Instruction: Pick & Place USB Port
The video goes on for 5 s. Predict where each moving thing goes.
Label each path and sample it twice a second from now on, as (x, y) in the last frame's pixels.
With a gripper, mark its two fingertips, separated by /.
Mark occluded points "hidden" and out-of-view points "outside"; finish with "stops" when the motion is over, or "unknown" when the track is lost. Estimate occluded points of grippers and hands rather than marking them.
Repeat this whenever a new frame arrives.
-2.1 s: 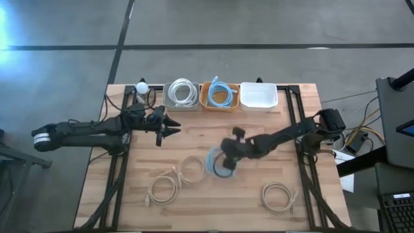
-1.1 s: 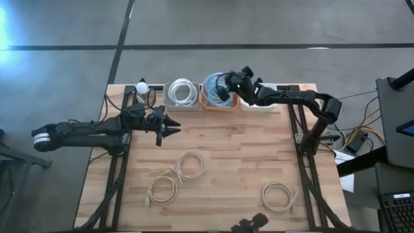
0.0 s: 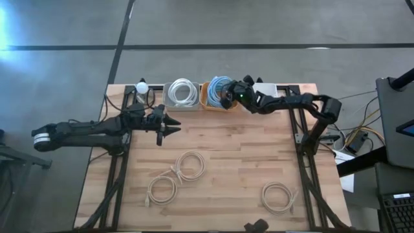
coiled beige cable: (190, 167) (190, 167) (190, 167) (190, 167) (188, 161) (217, 127) (253, 87) (254, 86) (257, 87) (255, 93) (254, 94)
robot's left gripper: (180, 122)/(180, 127) (180, 123)/(180, 128) (181, 124)/(181, 130) (182, 126)/(182, 132) (182, 127)/(182, 132) (182, 128)/(182, 133) (182, 127)/(182, 133) (182, 126)/(182, 132) (182, 126)/(182, 132) (182, 126)/(182, 132) (183, 139)/(183, 144)
robot's right gripper: (226, 87)/(230, 83) (211, 111)/(215, 107) (196, 144)/(198, 139) (190, 156)/(191, 150) (199, 151)/(199, 150) (233, 115)/(233, 114) (264, 85)/(265, 85) (264, 83)/(265, 82) (266, 87)/(268, 86) (260, 89)/(265, 87) (242, 92)/(248, 88)

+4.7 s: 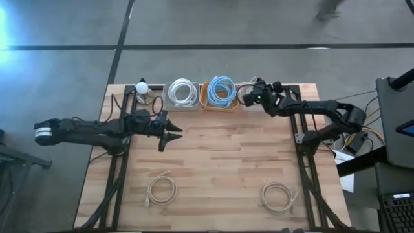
coiled beige cable: (162, 190) (162, 190) (161, 189) (161, 189) (167, 177) (176, 157) (182, 143) (184, 140) (186, 137) (208, 121) (243, 96)
robot's left gripper: (182, 129)/(182, 135) (182, 150)/(181, 155) (170, 169)/(168, 175) (164, 173)/(164, 181) (173, 169)/(173, 171) (179, 137)/(180, 140) (177, 133)/(178, 135) (179, 131)/(180, 133) stops
robot's right gripper: (254, 88)/(260, 85) (234, 101)/(239, 96) (222, 117)/(226, 111) (214, 126)/(217, 118) (197, 140)/(198, 133) (190, 146)/(190, 138) (189, 141)/(190, 133) (190, 134)/(192, 126) (192, 129)/(192, 128) (213, 109)/(214, 109) (257, 84)/(258, 84)

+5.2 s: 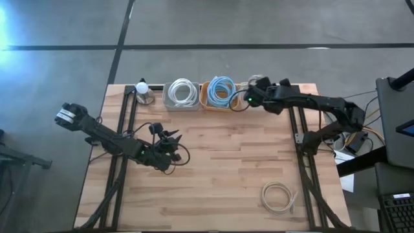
coiled beige cable: (278, 197) (278, 197) (278, 197) (278, 197) (278, 198) (279, 199) (279, 199) (277, 196) (269, 162) (256, 110) (258, 90)
robot's left gripper: (178, 130)/(181, 135) (178, 129)/(181, 134) (179, 130)/(182, 135) (179, 130)/(182, 135) (179, 130)/(182, 135) (192, 142)/(194, 147) (198, 149)/(199, 156) (198, 149)/(199, 155) (197, 144)/(199, 151) stops
robot's right gripper: (267, 86)/(268, 86) (263, 90)/(264, 90) (262, 92)/(267, 90) (259, 91)/(265, 88) (242, 139)/(245, 132) (266, 181)/(267, 174) (275, 185)/(276, 177) (276, 182)/(276, 181) (261, 153)/(261, 153) (270, 99)/(270, 99) (282, 84)/(282, 84)

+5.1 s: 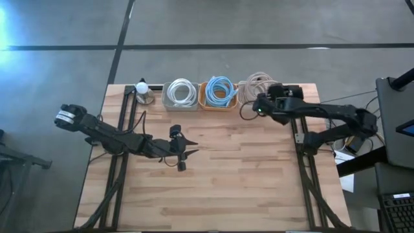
robot's left gripper: (197, 143)/(198, 149) (197, 143)/(198, 149) (197, 143)/(198, 149) (186, 133)/(188, 138) (166, 121)/(167, 126) (158, 122)/(159, 127) (158, 124)/(159, 129) (159, 126)/(161, 131) stops
robot's right gripper: (280, 85)/(280, 85) (268, 87)/(268, 87) (264, 85)/(269, 83) (255, 97)/(259, 91) (252, 124)/(253, 117) (257, 131)/(257, 124) (260, 133)/(260, 128) stops

